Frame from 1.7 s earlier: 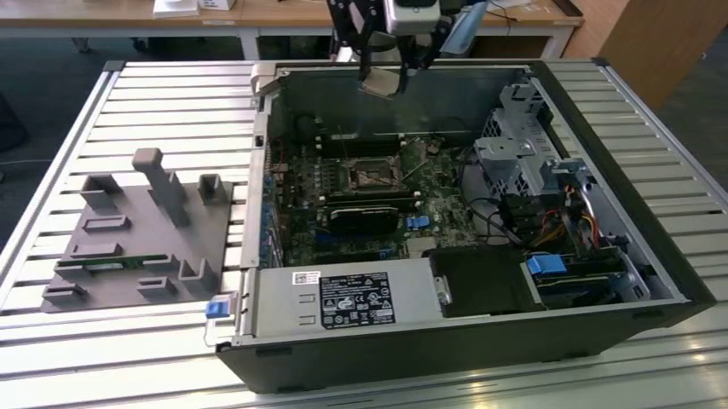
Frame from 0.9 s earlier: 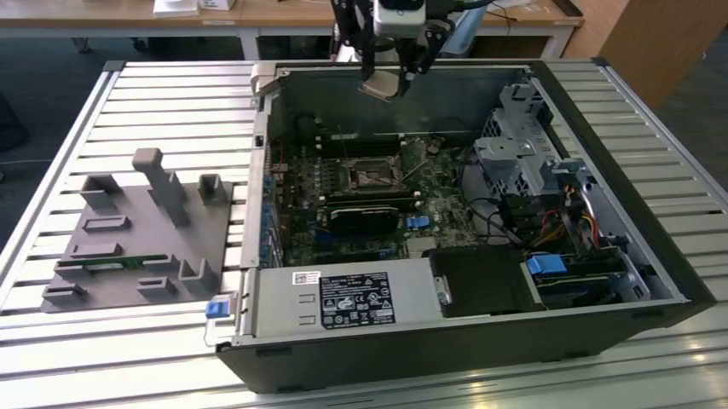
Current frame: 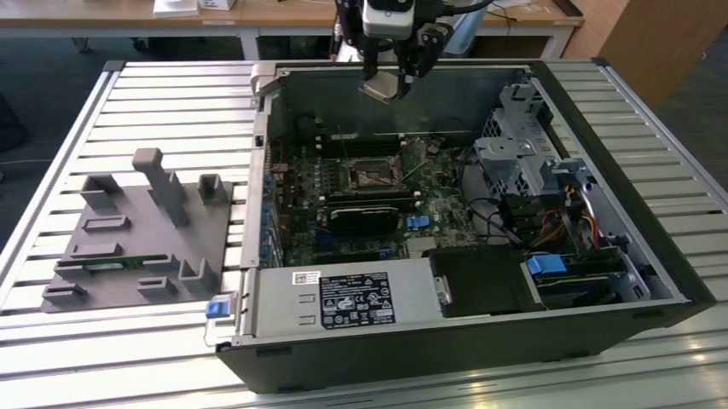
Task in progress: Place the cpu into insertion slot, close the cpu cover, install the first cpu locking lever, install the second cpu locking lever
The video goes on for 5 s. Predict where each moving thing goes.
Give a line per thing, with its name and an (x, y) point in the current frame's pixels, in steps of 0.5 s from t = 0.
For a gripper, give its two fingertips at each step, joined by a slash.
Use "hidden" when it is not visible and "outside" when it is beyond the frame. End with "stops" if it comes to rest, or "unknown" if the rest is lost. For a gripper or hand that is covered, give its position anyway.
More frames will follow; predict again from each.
gripper: (401, 93)/(373, 79) (400, 94)/(372, 79) (400, 95)/(373, 79) (399, 97)/(375, 80) (399, 98)/(377, 80) (399, 100)/(379, 81) (398, 102)/(380, 82) (397, 104)/(382, 83) stops

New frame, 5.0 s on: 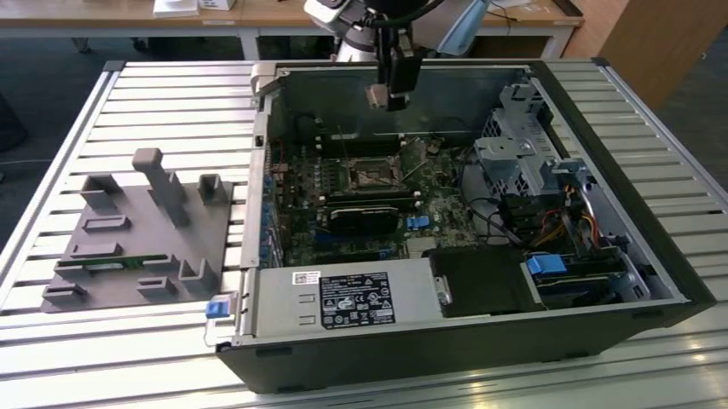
silver CPU chip: (384, 97) (385, 98) (385, 100) (385, 102) (386, 104) (385, 106) (385, 108) (385, 109) stops
gripper: (395, 108)/(387, 86) (394, 109)/(388, 87) (393, 111)/(389, 89) (392, 114)/(389, 93) (393, 117)/(388, 95) (393, 118)/(387, 97) (393, 121)/(386, 99) stops

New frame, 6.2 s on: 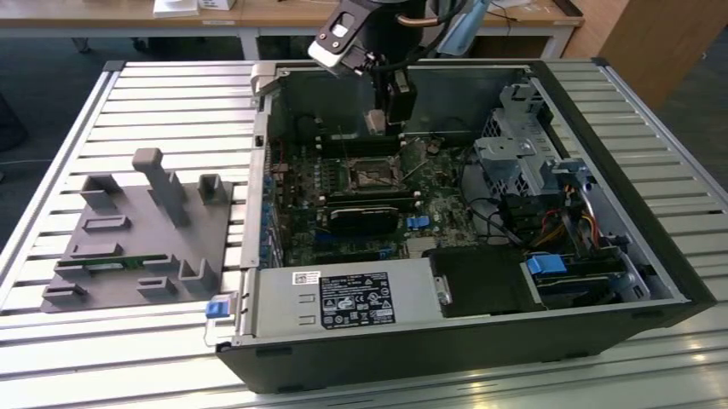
silver CPU chip: (383, 120) (383, 123) (382, 126) (382, 127) (381, 129) (381, 131) stops
gripper: (392, 133)/(383, 112) (391, 135)/(383, 114) (390, 138)/(384, 117) (390, 140)/(384, 118) (390, 142)/(384, 121) (389, 144)/(383, 122) stops

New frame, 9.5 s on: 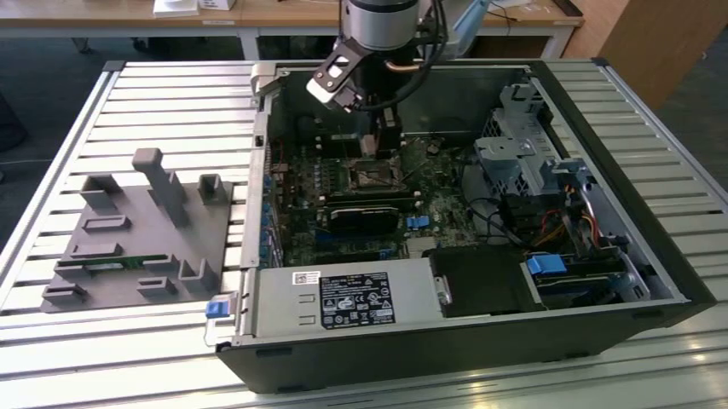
silver CPU chip: (375, 144) (375, 145) (375, 146) (375, 147) (374, 148) (374, 150) (374, 153) (373, 155) stops
gripper: (382, 158)/(377, 137) (381, 159)/(377, 139) (381, 161)/(376, 140) (381, 161)/(376, 140) (381, 162)/(376, 141) (381, 163)/(376, 142) (381, 164)/(376, 144) (380, 168)/(375, 148) stops

